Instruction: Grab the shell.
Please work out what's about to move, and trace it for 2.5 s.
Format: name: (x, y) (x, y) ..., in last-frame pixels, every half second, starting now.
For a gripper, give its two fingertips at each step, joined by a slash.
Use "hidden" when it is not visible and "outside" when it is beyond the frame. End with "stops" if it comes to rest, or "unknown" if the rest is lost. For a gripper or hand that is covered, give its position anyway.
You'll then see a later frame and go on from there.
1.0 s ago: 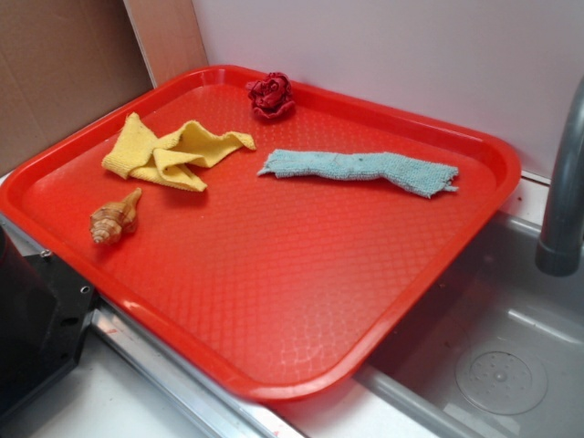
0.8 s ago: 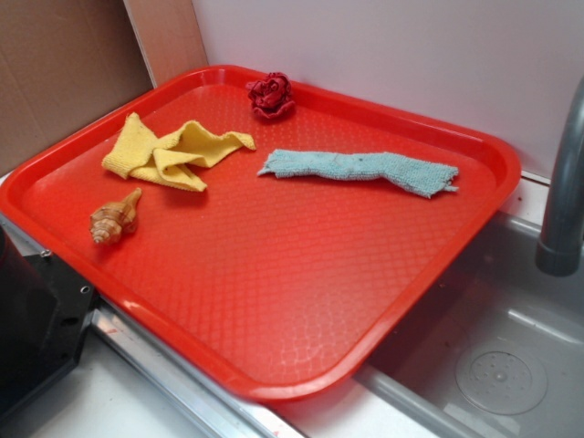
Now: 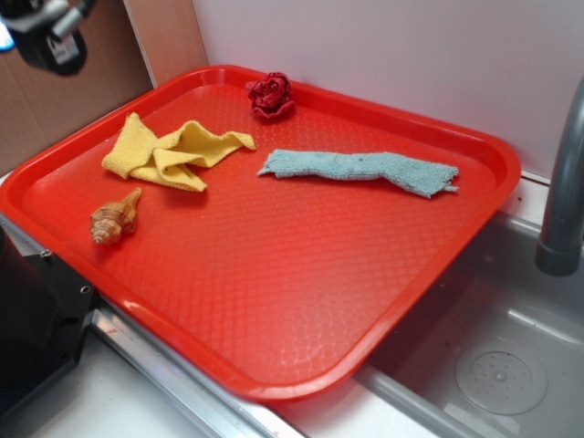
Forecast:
tan spiral seashell: (115, 218) (115, 218) (115, 218) (118, 217) (108, 195) (110, 131)
robot's right gripper: (10, 49)/(66, 64) (42, 131)/(101, 147) (78, 193)/(142, 205) (108, 223)/(155, 230) (102, 217)/(146, 225) (108, 142)/(156, 156)

